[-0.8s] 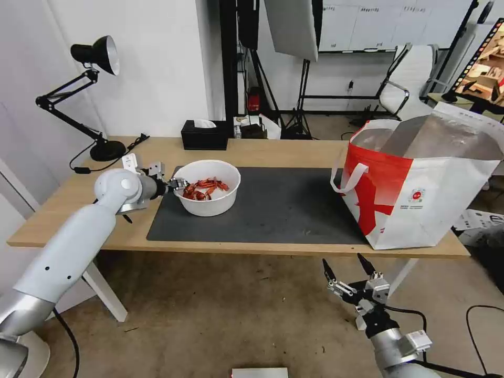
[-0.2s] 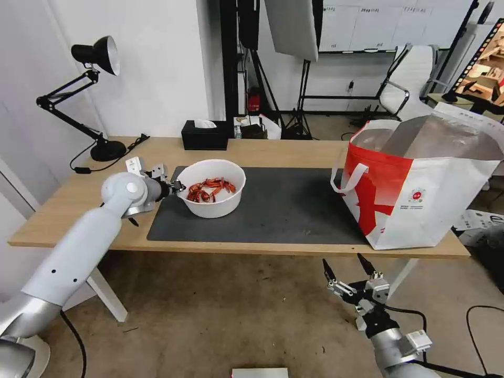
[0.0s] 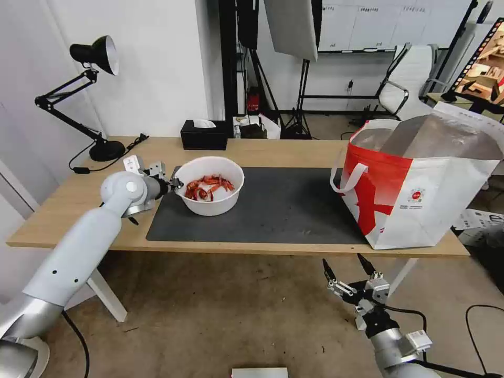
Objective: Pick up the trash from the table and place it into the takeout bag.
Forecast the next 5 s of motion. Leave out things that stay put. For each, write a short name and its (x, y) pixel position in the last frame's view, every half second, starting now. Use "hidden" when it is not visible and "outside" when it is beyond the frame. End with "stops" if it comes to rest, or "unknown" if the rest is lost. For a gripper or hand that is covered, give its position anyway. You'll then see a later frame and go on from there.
white plastic bowl with crayfish shells: (209, 186) (232, 132) (303, 111) (374, 90) (400, 95) (397, 118) (390, 139) (386, 153) (391, 163) stops
robot's left gripper: (179, 181) (194, 129) (247, 90) (336, 60) (347, 88) (357, 93) (376, 106) (379, 108) (321, 128) (231, 164) (166, 234)

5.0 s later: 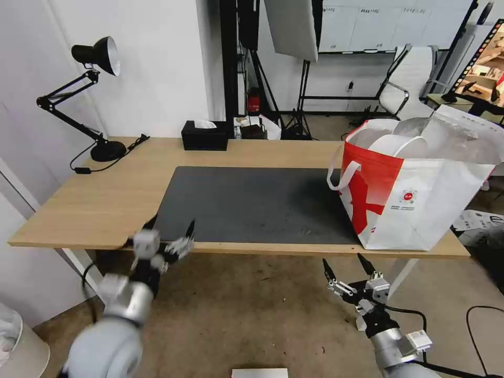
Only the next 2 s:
robot's left gripper: (166, 234) (163, 260) stops

